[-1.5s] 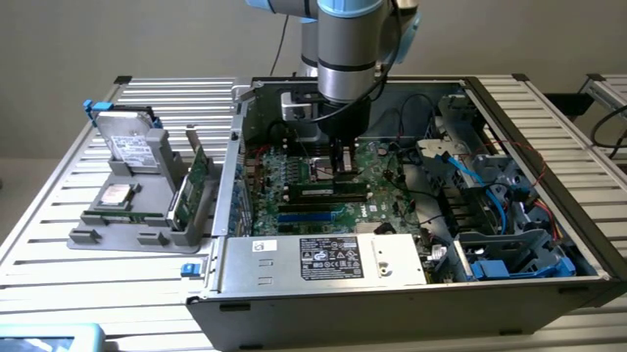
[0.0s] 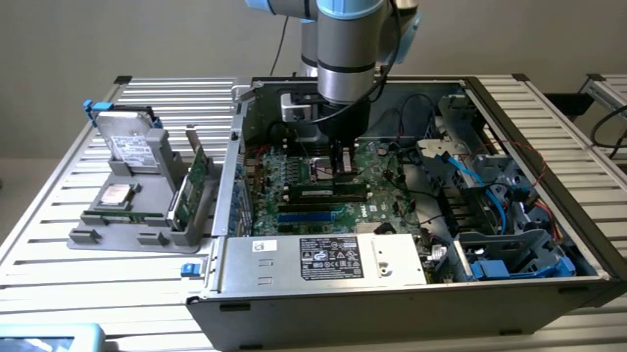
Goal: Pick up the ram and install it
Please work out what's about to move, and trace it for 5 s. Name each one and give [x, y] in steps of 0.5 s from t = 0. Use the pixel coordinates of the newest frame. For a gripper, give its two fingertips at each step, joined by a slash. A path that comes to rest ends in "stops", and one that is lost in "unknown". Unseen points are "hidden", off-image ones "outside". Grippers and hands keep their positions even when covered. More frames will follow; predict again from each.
gripper: [338, 189]/[338, 191] [337, 188]/[339, 192] [338, 184]/[339, 189] [342, 182]/[343, 186] [345, 180]/[347, 184] [346, 180]/[347, 185] [346, 180]/[347, 185] [346, 180]/[347, 184] [347, 182]/[347, 182] stops

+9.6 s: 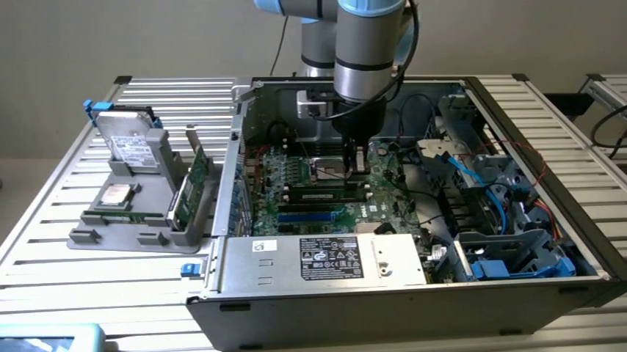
gripper: [350, 190]/[350, 190] [350, 190]/[350, 191] [345, 185]/[345, 186] [333, 186]/[333, 186] [325, 187]/[325, 187] stops

